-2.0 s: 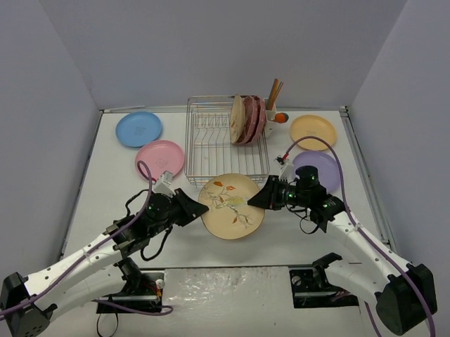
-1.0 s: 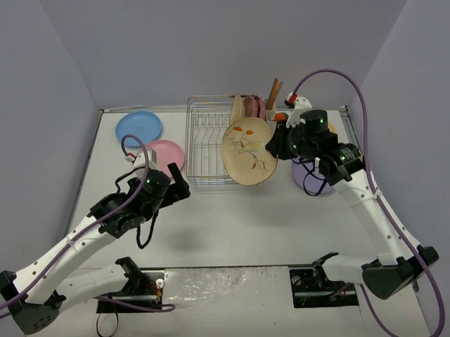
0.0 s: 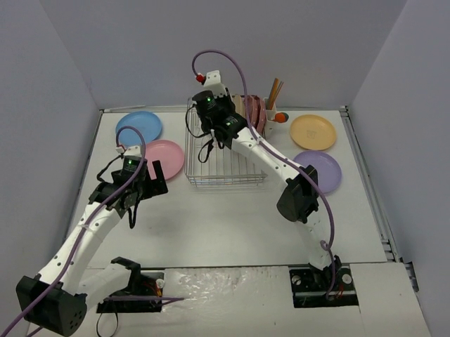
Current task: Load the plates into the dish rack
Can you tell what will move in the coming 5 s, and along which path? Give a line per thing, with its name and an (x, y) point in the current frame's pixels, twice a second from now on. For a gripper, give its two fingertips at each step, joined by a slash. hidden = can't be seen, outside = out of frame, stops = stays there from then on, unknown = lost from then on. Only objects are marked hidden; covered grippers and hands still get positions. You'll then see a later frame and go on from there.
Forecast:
light pink plate: (160, 160) (160, 160) (160, 160) (160, 160) (160, 160) (160, 160) (160, 160) (154, 164) (144, 167) (166, 129) (215, 100)
robot's left gripper: (135, 193)/(162, 186) (134, 197)/(161, 191) (134, 197)/(161, 191) (135, 197)/(162, 191) (138, 193)/(164, 191) (147, 177)/(169, 182) (160, 170)/(176, 177) (165, 179)/(171, 182) (158, 187)/(160, 187) (174, 128)/(175, 128) (222, 87)/(222, 86)
robot's right gripper: (231, 106)/(234, 105) (236, 102)/(239, 102) (236, 108)/(239, 107) (229, 108)/(238, 106) (222, 101)/(248, 95) (253, 120)/(281, 112) (256, 135)/(283, 126) (256, 136)/(283, 127) (255, 136)/(282, 128) (256, 136)/(283, 128) (259, 136)/(286, 128)

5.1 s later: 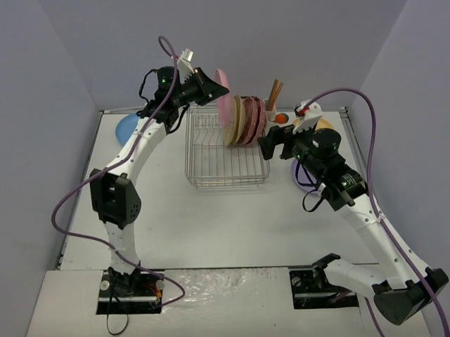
light pink plate: (224, 98) (229, 110) (225, 119) stops
blue plate: (139, 129) (139, 129) (139, 129) (139, 129) (139, 129) (139, 129) (139, 129) (138, 130) (140, 128) (154, 113) (177, 104)
robot's left gripper: (228, 90)/(228, 89) (233, 102)/(234, 101) (229, 110)/(230, 110) (225, 115)/(227, 113) (215, 119)/(224, 115) (142, 117)/(162, 117) (141, 147)/(158, 153) (142, 143)/(156, 148) (151, 147)/(153, 148) (155, 134)/(157, 134) (198, 89)/(199, 88)
robot's right gripper: (259, 137)/(286, 129) (260, 140)/(287, 132) (261, 140)/(288, 132) (261, 143)/(288, 135) (261, 143)/(288, 135) (261, 143)/(288, 135) (260, 144)/(286, 136) (259, 148)/(285, 140) stops

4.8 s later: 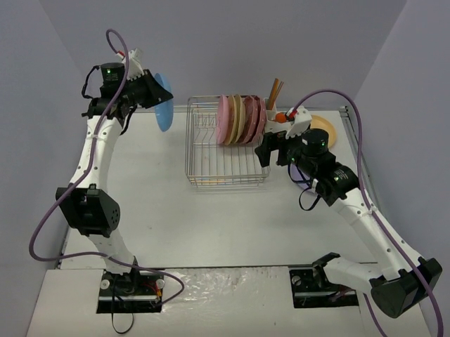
blue plate: (163, 103) (205, 107) (219, 110) (217, 116) (216, 120) stops
purple plate: (316, 172) (316, 172) (316, 172) (316, 172) (316, 172) (316, 172) (316, 172) (316, 172) (315, 172) (313, 161) (291, 150)
robot's left gripper: (173, 98)/(175, 97) (223, 92)/(224, 92) (224, 101)/(225, 100) (223, 108)/(223, 107) (219, 117)/(225, 113) (200, 113)/(215, 108) (158, 151)/(184, 153) (140, 170)/(168, 174) (139, 172)/(167, 176) (150, 170)/(177, 178) (195, 159)/(214, 183)
robot's right gripper: (256, 149)/(282, 142) (258, 149)/(284, 141) (260, 149)/(287, 142) (261, 150)/(287, 143) (261, 149)/(288, 143) (284, 141)/(312, 146) (321, 165)/(339, 184) (318, 183)/(331, 200) (326, 189)/(327, 192) (332, 187)/(333, 188) (315, 148)/(317, 149)

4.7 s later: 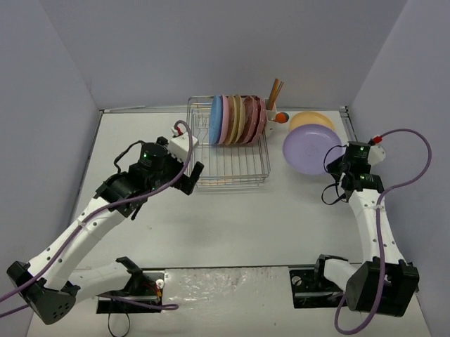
purple plate: (313, 150) (272, 151) (244, 153) (241, 154) (239, 156) (236, 160) (226, 157) (208, 139) (195, 93) (201, 96) (204, 102)
robot's left gripper: (173, 160)/(198, 177) (209, 156)/(222, 184) (225, 168)/(229, 194) (230, 172)/(230, 190) (230, 180)/(230, 185) (231, 184)/(231, 186) (225, 187)/(225, 189) (210, 156)/(212, 157) (202, 97)/(204, 97) (201, 86)/(202, 85) (206, 97)/(207, 97)
robot's right gripper: (331, 167)/(332, 168) (285, 151)/(287, 152) (270, 156)/(272, 157) (267, 158)/(269, 158) (266, 159)/(268, 159) (261, 156)/(271, 160) (258, 132)/(281, 139) (284, 120)/(309, 129) (283, 133)/(308, 140) (289, 136)/(314, 143) (290, 139)/(316, 146)

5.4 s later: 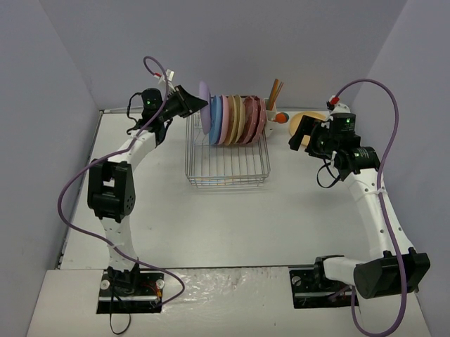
purple plate: (205, 108) (203, 110) (208, 109) (209, 113) (208, 120) stops
yellow plate: (312, 129) (312, 129) (312, 129) (312, 129) (312, 129) (312, 129) (312, 129) (312, 129) (312, 129) (314, 129) (320, 122)
robot's left gripper: (207, 103)/(208, 102) (206, 106)/(207, 105) (210, 102)/(211, 101) (212, 107)/(212, 106) (210, 115)/(212, 115) (200, 119)/(211, 116) (149, 131)/(176, 133) (122, 175)/(151, 178) (121, 180)/(150, 183) (125, 180)/(154, 185) (146, 166)/(173, 178)
robot's right gripper: (291, 142)/(316, 148) (291, 143)/(316, 150) (291, 144)/(316, 150) (290, 146)/(315, 153) (291, 148)/(316, 154) (295, 144)/(319, 154) (323, 140)/(338, 156) (324, 137)/(333, 148) (328, 143)/(331, 147) (331, 145)/(331, 145) (341, 136)/(342, 137)

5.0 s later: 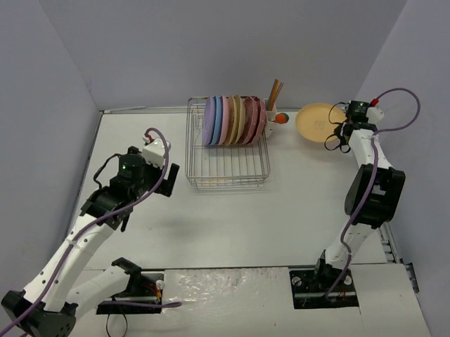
yellow plate: (321, 123) (298, 112) (254, 139) (239, 154) (236, 159) (233, 161) (223, 158) (194, 111) (188, 88) (195, 100) (194, 105)
robot's left gripper: (146, 166)/(173, 178) (196, 151)/(213, 176) (222, 154)/(228, 182) (232, 167)/(232, 186) (232, 180)/(231, 184) (231, 183)/(231, 186) (222, 178)/(222, 181) (197, 118)/(199, 119) (192, 89)/(194, 89) (198, 98)/(200, 98) (199, 104)/(200, 103)
robot's right gripper: (341, 136)/(342, 137) (325, 125)/(326, 126) (279, 148)/(280, 148) (268, 154)/(269, 155) (265, 157)/(266, 157) (258, 156)/(270, 160) (268, 126)/(291, 135) (286, 122)/(312, 130) (286, 132)/(312, 139) (288, 136)/(313, 142) (288, 140)/(314, 146)

